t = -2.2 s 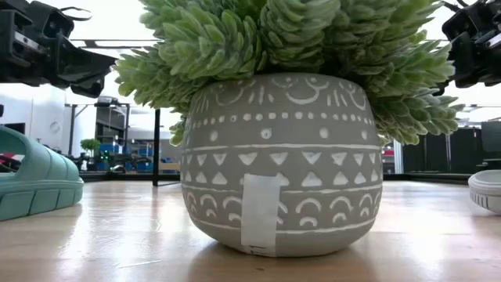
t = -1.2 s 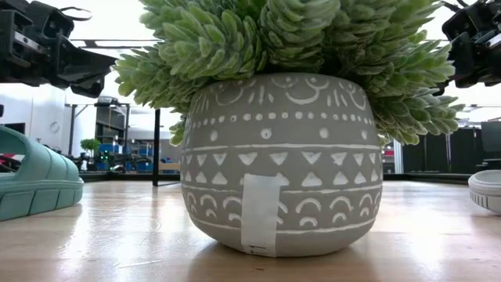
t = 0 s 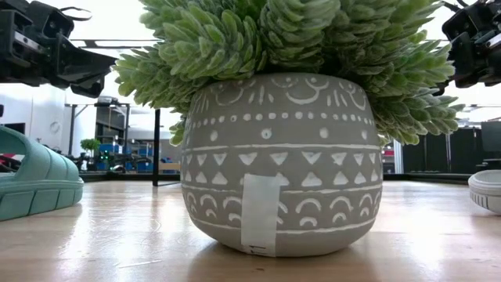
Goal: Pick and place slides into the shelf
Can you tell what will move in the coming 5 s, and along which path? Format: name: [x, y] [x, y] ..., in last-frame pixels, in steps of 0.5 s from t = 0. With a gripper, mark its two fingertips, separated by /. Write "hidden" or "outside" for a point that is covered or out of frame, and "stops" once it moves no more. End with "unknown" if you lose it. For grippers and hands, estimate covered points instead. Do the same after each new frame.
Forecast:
left gripper: [117, 59]/[115, 62] [117, 59]/[115, 62] [117, 59]/[115, 62] [117, 59]/[115, 62] [120, 54]/[118, 58] [122, 49]/[121, 53] [123, 47]/[123, 50] [123, 40]/[124, 44] [122, 31]/[123, 35] [131, 0]/[130, 2] outside
right gripper: [401, 60]/[402, 63] [401, 60]/[402, 63] [401, 60]/[402, 63] [401, 60]/[402, 63] [400, 59]/[401, 63] [399, 59]/[400, 63] [400, 57]/[400, 61] [400, 54]/[400, 59] [402, 36]/[402, 41] [399, 5]/[399, 9] outside

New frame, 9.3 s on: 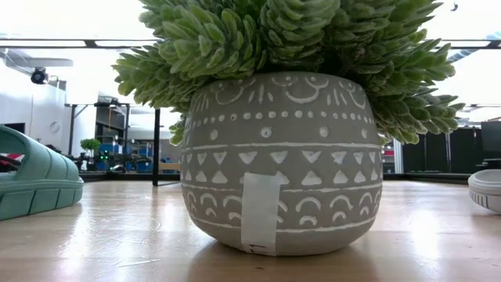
white slide sandal: [488, 191] [488, 191] [488, 191] [488, 192] [488, 193] [488, 189] [489, 173] [480, 133] [464, 78] [439, 26] hidden

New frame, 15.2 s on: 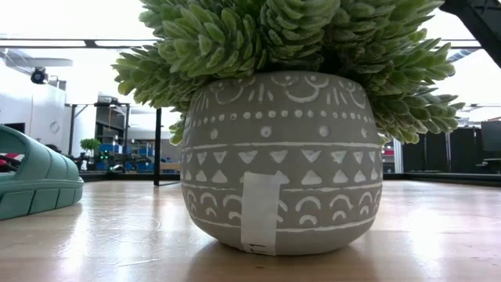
black metal shelf: [252, 129] [252, 129] [252, 129] [252, 129] [252, 129] [252, 129] [252, 129] [252, 129] [252, 129] [247, 129] [239, 129]

